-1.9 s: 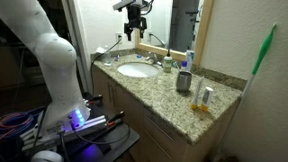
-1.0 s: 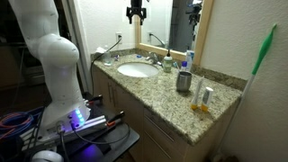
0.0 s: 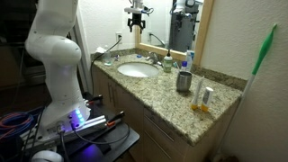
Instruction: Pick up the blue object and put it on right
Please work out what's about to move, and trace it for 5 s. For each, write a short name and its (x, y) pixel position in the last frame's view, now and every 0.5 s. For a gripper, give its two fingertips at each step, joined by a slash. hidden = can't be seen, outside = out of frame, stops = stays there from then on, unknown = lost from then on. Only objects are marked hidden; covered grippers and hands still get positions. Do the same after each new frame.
gripper: (141, 34)/(132, 32) (139, 36)/(130, 34) (136, 40)/(128, 39) (136, 40)/(128, 39) (137, 46)/(130, 44) (137, 46)/(130, 44) (137, 51)/(131, 48) (137, 51)/(131, 48) (138, 50)/(132, 48) (140, 49)/(135, 46) (140, 51)/(135, 49)

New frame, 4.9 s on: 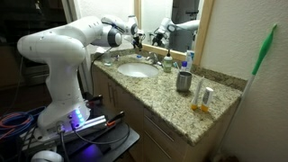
gripper: (140, 51)/(135, 48) (141, 56)/(135, 53) (141, 55)/(135, 53) (141, 56)/(135, 54) (142, 57)/(136, 56) (142, 57)/(136, 56) (143, 57)/(136, 56) (144, 55)/(137, 54) (142, 56)/(135, 55) stops

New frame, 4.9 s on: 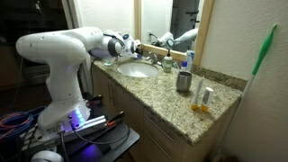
gripper: (141, 55)/(136, 55) (139, 55)/(137, 55) (137, 55)/(137, 55) (136, 55)/(136, 55) (136, 56)/(135, 56) (138, 57)/(132, 56) (136, 55)/(129, 52) (141, 47)/(135, 47) (143, 50)/(137, 49) (145, 54)/(139, 52) (143, 56)/(137, 53)

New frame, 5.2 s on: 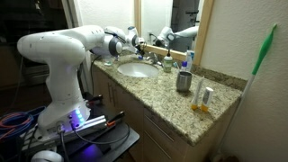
gripper: (142, 56)/(136, 54) (142, 57)/(136, 54) (141, 57)/(137, 54) (143, 59)/(138, 55) (142, 60)/(139, 57) (143, 60)/(140, 58) (147, 61)/(144, 58) (147, 59)/(144, 55) (147, 59)/(143, 56) (146, 60)/(142, 57) (142, 60)/(138, 58)

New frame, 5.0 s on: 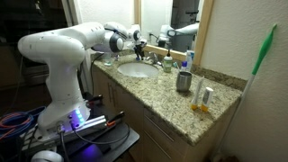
small blue cap: (138, 58) (136, 59) (136, 59) (136, 59) (136, 59) (136, 59) (136, 59) (136, 58) (136, 55) (136, 52) (133, 46)
gripper: (142, 60)/(138, 58) (142, 60)/(137, 58) (143, 58)/(139, 56) (144, 56)/(137, 55) (143, 55)/(135, 55) (141, 56)/(133, 56) (140, 58)/(132, 57) (139, 58)/(132, 58) (138, 59)/(134, 59) (138, 57)/(134, 57) (135, 43)/(131, 43)

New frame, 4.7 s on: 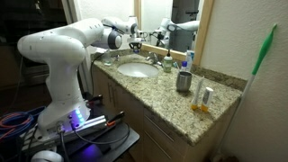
small blue cap: (136, 51) (132, 43) (129, 36) (126, 30) (127, 28) (128, 26) (132, 24) (138, 23) (139, 21) (146, 22) (159, 23)
gripper: (138, 52)/(134, 52) (134, 41)/(130, 41) (134, 39)/(130, 38) (125, 30)/(122, 30) (122, 25)/(120, 24) (125, 25)/(123, 25) (141, 27)/(139, 26) (138, 23)/(138, 24) (138, 22)/(139, 22) (143, 23)/(145, 23) (157, 23)/(161, 23)

